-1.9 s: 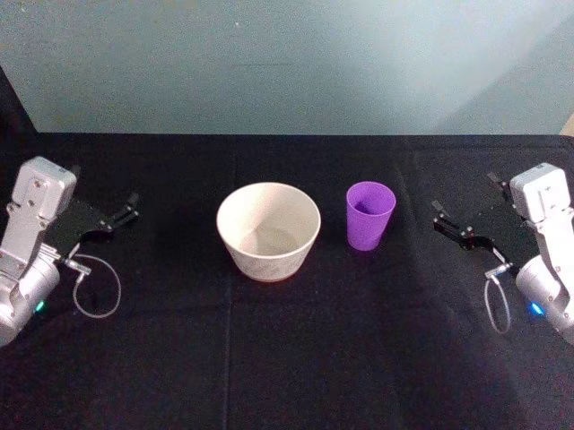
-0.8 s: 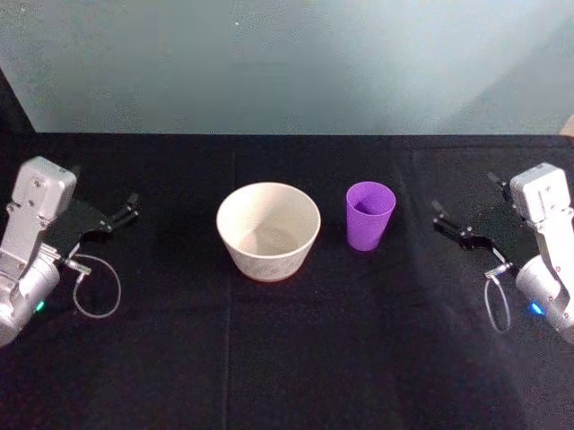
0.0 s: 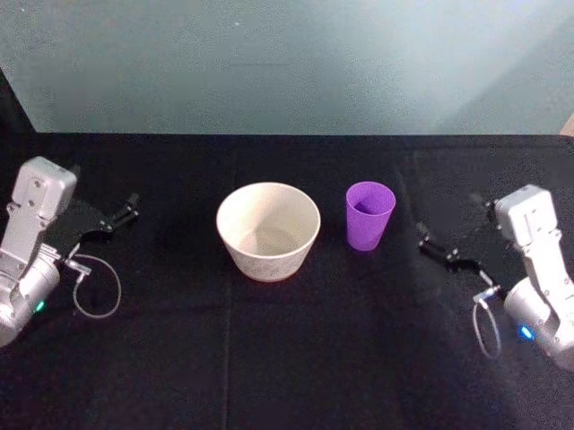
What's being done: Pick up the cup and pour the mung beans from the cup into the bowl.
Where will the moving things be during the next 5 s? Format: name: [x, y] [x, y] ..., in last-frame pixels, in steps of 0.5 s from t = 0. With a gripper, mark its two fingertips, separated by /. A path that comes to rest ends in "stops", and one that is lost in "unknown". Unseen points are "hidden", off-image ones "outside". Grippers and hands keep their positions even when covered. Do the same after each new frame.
purple plastic cup: [370, 214] [370, 214] [370, 214] [370, 214] [368, 213] [366, 212] [367, 211] [373, 195] [377, 180] stops
robot's right gripper: [421, 231]/[472, 201] [377, 254]/[424, 223] [352, 231]/[399, 207] [344, 217]/[390, 196] [338, 214]/[383, 194] [334, 212]/[378, 192] [340, 210]/[376, 193] [343, 195]/[378, 179] [349, 172]/[387, 153] stops

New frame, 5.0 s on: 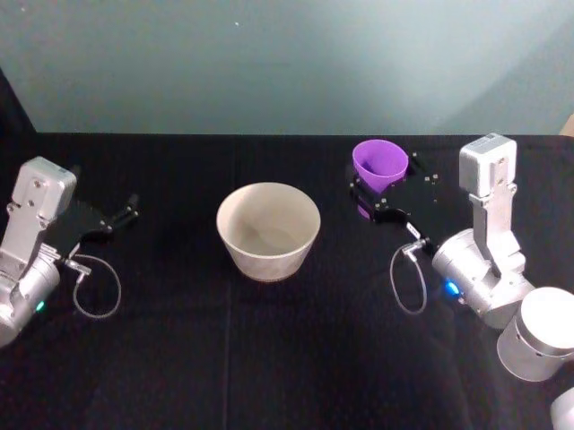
purple plastic cup: [378, 176] [378, 176] [378, 176] [378, 176] [378, 176] [378, 176] [378, 176] [377, 176] [371, 175] [351, 174] [331, 173]
robot's right gripper: [349, 172]/[387, 153] [349, 172]/[387, 153] [349, 172]/[387, 153] [349, 172]/[387, 153] [349, 172]/[387, 153] [349, 172]/[387, 153] [349, 172]/[387, 153] [349, 172]/[387, 153] [339, 171]/[376, 147] [313, 173]/[345, 139] [304, 180]/[327, 141]

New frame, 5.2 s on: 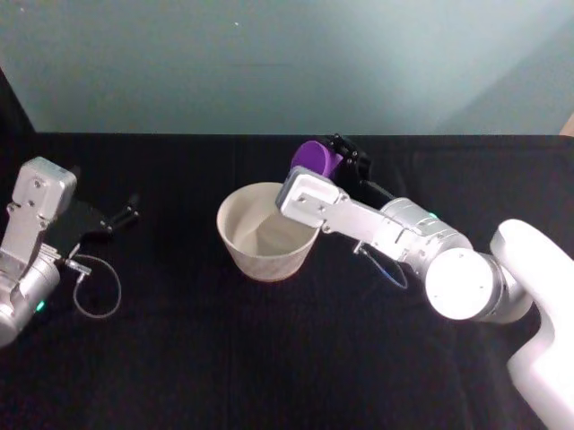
purple plastic cup: [323, 173] [318, 176] [312, 179] [309, 180] [306, 181] stops
green mung beans: hidden hidden hidden hidden [283, 204] [281, 206] [276, 223] [273, 231] [269, 236] stops
robot's right gripper: [302, 185]/[321, 145] [296, 193]/[306, 152] [290, 195]/[294, 154] [290, 197]/[287, 158] [290, 198]/[283, 160] [290, 198]/[281, 160] [291, 200]/[282, 163] stops

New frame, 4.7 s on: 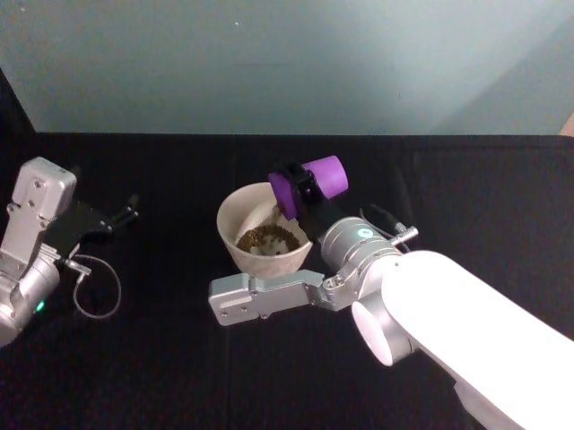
purple plastic cup: [307, 185] [306, 185] [304, 184] [301, 183] [297, 181] [297, 182] [308, 173] [336, 162] [364, 156] [375, 160] [375, 186]
robot's right gripper: [294, 202]/[281, 166] [295, 202]/[279, 167] [294, 203]/[277, 168] [294, 200]/[273, 169] [297, 197]/[267, 172] [298, 198]/[264, 180] [299, 195]/[270, 171] [316, 172]/[317, 132] [340, 164]/[366, 125] [347, 162]/[384, 131] [350, 184]/[385, 161]

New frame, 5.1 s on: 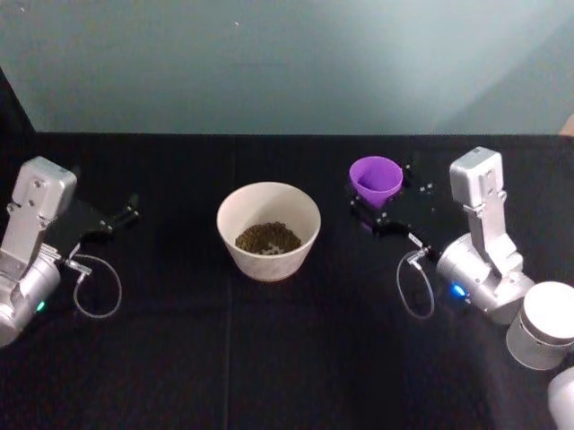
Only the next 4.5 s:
purple plastic cup: [375, 192] [368, 205] [363, 211] [359, 215] [362, 217] stops
robot's right gripper: [348, 190]/[382, 167] [341, 204]/[371, 182] [337, 204]/[366, 182] [333, 215]/[361, 194] [335, 219]/[367, 196] [345, 200]/[387, 170] [392, 153]/[443, 130] [418, 187]/[469, 170] [414, 194]/[463, 175] [414, 194]/[463, 176]

